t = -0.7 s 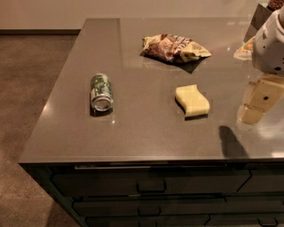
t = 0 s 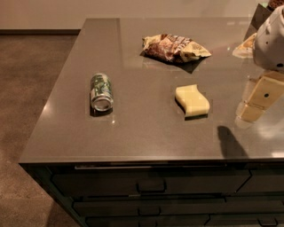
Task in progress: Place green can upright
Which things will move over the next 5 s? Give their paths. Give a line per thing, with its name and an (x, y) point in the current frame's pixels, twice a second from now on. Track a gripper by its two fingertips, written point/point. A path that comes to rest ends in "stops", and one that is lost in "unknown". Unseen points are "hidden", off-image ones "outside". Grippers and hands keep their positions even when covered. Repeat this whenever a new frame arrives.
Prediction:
robot gripper: (242, 125)/(233, 54) (209, 113)/(213, 52) (177, 100)/(193, 50) (146, 89)/(175, 50) (120, 82)/(161, 52) (93, 76)/(147, 54) (76, 76)/(136, 59) (63, 80)/(125, 66) (58, 84)/(120, 73) (60, 88)/(121, 79) (66, 90)/(126, 82)

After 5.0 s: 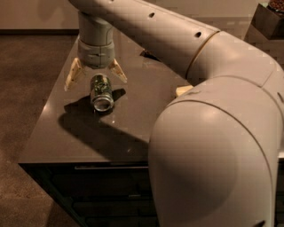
green can: (102, 92) (101, 92) (101, 92) (97, 80) (93, 69) (89, 67) (85, 65) (81, 63) (78, 66) (77, 72) (79, 77)
robot gripper: (66, 90)/(126, 82) (81, 92)/(116, 87) (87, 93)/(112, 88) (83, 80)/(105, 74) (78, 67)/(99, 59) (74, 65)/(92, 55) (70, 63)/(85, 51) (66, 62)/(78, 49) (64, 66)/(76, 52) (63, 72)/(75, 58) (65, 78)/(77, 63)

